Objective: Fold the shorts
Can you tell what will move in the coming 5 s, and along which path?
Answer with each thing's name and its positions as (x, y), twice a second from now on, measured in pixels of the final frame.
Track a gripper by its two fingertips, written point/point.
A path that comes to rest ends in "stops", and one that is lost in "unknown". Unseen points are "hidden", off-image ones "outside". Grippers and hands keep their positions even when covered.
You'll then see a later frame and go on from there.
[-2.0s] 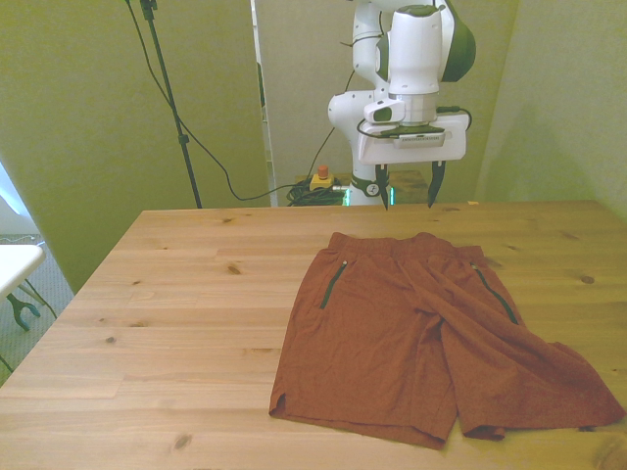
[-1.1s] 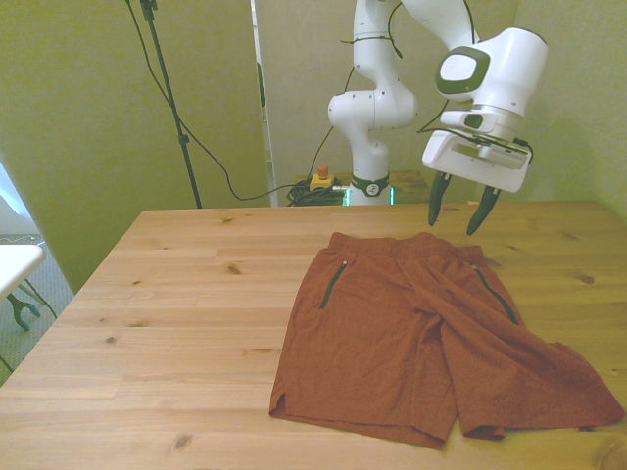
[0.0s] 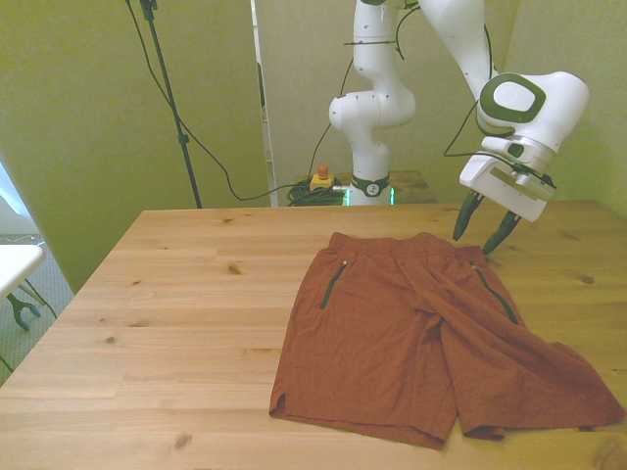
rust-orange shorts: (425, 346) (425, 346) (425, 346) (426, 345) (428, 341) (429, 334) (423, 329) (400, 328) (392, 330) stops
gripper: (457, 236)/(485, 249) (445, 240)/(473, 253) (455, 244)/(472, 251) (461, 246)/(467, 249) (462, 238)/(462, 238) (460, 212)/(460, 212) (417, 186)/(417, 186) (352, 202)/(352, 202) (335, 231)/(335, 231) (328, 218)/(342, 219) (384, 218)/(414, 224)

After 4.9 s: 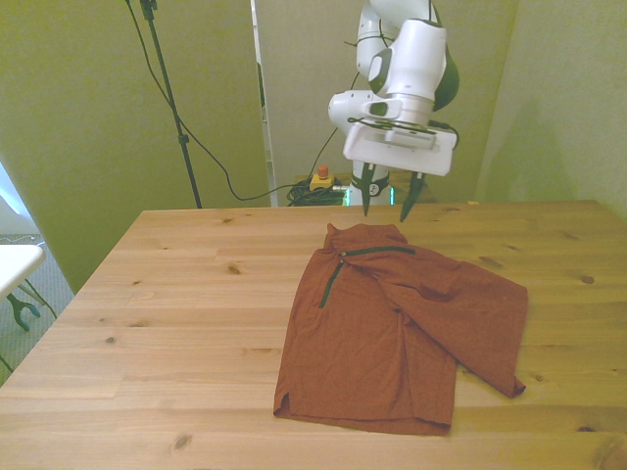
gripper: (368, 213)/(399, 218) (427, 226)/(460, 236) (463, 245)/(494, 253) (462, 253)/(486, 267) (479, 265)/(501, 278) (455, 271)/(480, 286) (469, 279)/(498, 294) (476, 283)/(500, 295) (482, 288)/(496, 295) (480, 296)/(481, 296) (472, 298)/(472, 298)

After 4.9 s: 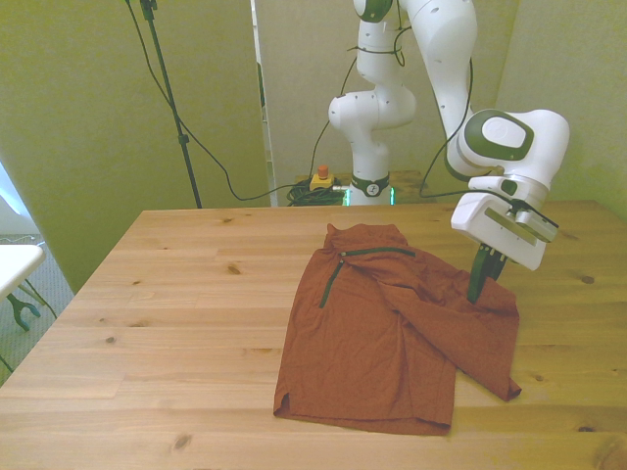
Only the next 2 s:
rust-orange shorts: (390, 332) (384, 333) (374, 337) (364, 341) (357, 345)
gripper: (475, 298)/(475, 298) (450, 295)/(450, 295) (382, 321)/(382, 321) (299, 337)/(299, 337) (262, 330)/(271, 336)

